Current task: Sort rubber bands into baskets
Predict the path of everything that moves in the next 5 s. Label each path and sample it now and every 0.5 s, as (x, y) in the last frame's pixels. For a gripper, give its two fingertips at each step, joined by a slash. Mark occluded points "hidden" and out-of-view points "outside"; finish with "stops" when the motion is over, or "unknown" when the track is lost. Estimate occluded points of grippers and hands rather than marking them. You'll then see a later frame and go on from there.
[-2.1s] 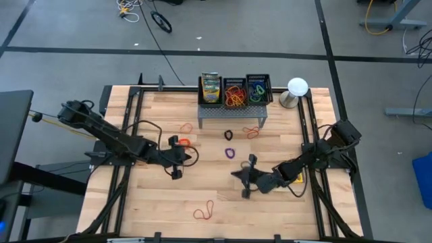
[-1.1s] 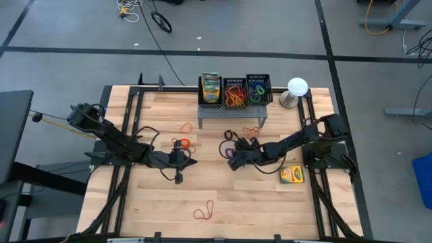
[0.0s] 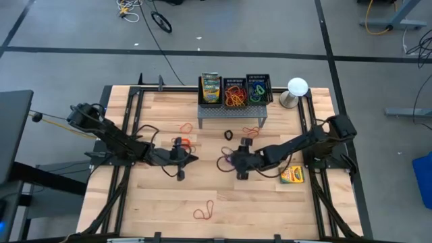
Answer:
purple hair tie: (229, 158) hidden hidden hidden (250, 101) (257, 88) stops
robot's right gripper: (233, 160)/(234, 151) (231, 164)/(231, 158) (231, 165)/(231, 160) (231, 159)/(231, 158) (248, 109)/(248, 108) (256, 90)/(257, 89) (255, 91)/(259, 89) (252, 95)/(257, 92) (239, 131)/(239, 130) (238, 158)/(238, 158) (232, 168)/(232, 167)

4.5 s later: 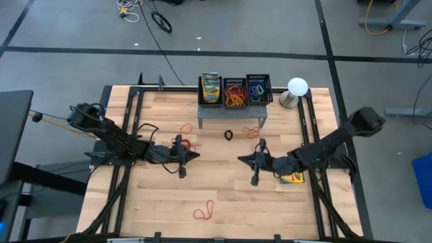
robot's left gripper: (200, 155)/(200, 155) (200, 154)/(200, 155) (201, 153)/(201, 154) (194, 160)/(194, 161) (190, 162)/(191, 165) (189, 163)/(190, 167) (193, 152)/(193, 155) (192, 147)/(193, 150) (190, 146)/(190, 152) (190, 150)/(190, 151) (199, 165)/(199, 165)
robot's right gripper: (238, 158)/(238, 158) (232, 168)/(232, 167) stops

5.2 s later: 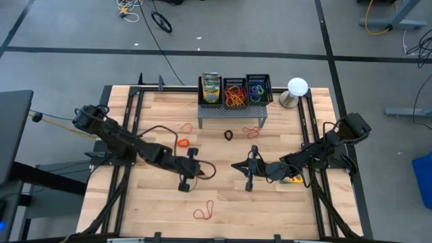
thin red rubber band: hidden hidden (205, 169) (211, 171) (213, 171) (214, 165) (215, 163) (217, 163) (219, 164) (222, 165) (225, 166)
robot's left gripper: (204, 173)/(204, 173) (212, 176)/(212, 176) (202, 167)/(202, 167) (211, 170)/(211, 170) (212, 168)/(212, 168) (212, 162)/(212, 163) (213, 158)/(213, 158) (216, 158)/(216, 158) (218, 166)/(218, 166) (219, 163)/(219, 165) (200, 155)/(201, 164)
robot's right gripper: (231, 166)/(231, 165) (231, 168)/(231, 167) (231, 169)/(231, 168) (231, 172)/(231, 171) (231, 172)/(231, 171) (228, 175)/(229, 168) (223, 173)/(226, 162) (223, 176)/(225, 164) (221, 172)/(223, 161) (221, 166)/(221, 165) (222, 163)/(222, 163)

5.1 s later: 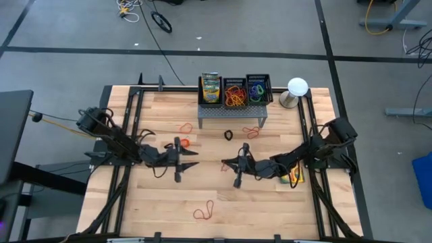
thin red rubber band: (225, 166) (231, 128) (236, 90) (231, 92) stops
robot's left gripper: (198, 154)/(199, 162) (197, 145)/(198, 151) (197, 143)/(198, 150) (197, 143)/(198, 150) (197, 144)/(198, 150) (197, 144)/(198, 150) (197, 144)/(198, 150) (197, 146)/(198, 151) (198, 152)/(198, 153) (202, 166)/(202, 168) (198, 199)/(196, 206)
robot's right gripper: (222, 161)/(222, 161) (227, 125)/(227, 125) (236, 79)/(237, 79) (232, 79)/(233, 78) (233, 88)/(241, 82) (234, 87)/(243, 83) (232, 92)/(239, 86) (224, 136)/(224, 135) (232, 161)/(232, 160) (234, 173)/(234, 172) (231, 179)/(231, 178)

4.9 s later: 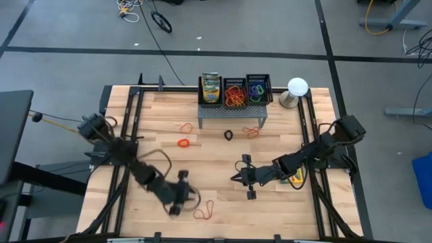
thin red rubber band: (204, 211) (204, 211) (204, 210) (205, 202) (210, 160) (220, 132) (230, 107) (236, 93) stops
robot's left gripper: (196, 194)/(195, 199) (207, 212)/(204, 223) (206, 213)/(205, 217) (204, 208)/(204, 208) (212, 160)/(212, 160) (224, 91)/(224, 91) (234, 80)/(234, 80) (234, 82)/(236, 86) (228, 84)/(231, 92) (215, 104)/(216, 109) (187, 137)/(187, 137)

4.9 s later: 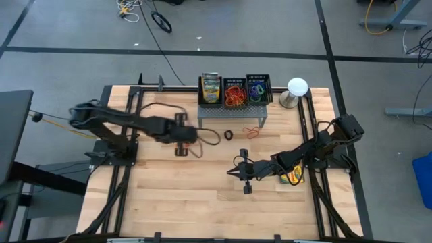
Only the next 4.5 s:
orange hair tie: (184, 143) (184, 143) (184, 143) (189, 144) (203, 139) (218, 143) (222, 147) (224, 148) (249, 107) (257, 91)
robot's left gripper: (190, 132)/(190, 132) (178, 137)/(178, 138) (180, 139)/(182, 143) (187, 142)/(187, 142) (198, 139)/(198, 139) (214, 144)/(214, 144) (218, 148)/(218, 148) (212, 143)/(214, 147) (195, 136)/(197, 141) (193, 137)/(195, 139)
robot's right gripper: (227, 174)/(227, 172) (227, 174)/(227, 172) (227, 174)/(227, 172) (227, 174)/(227, 172) (227, 159)/(227, 157) (224, 155)/(228, 148) (222, 145)/(226, 140) (225, 146)/(225, 145) (252, 105)/(253, 105) (262, 86)/(263, 85)

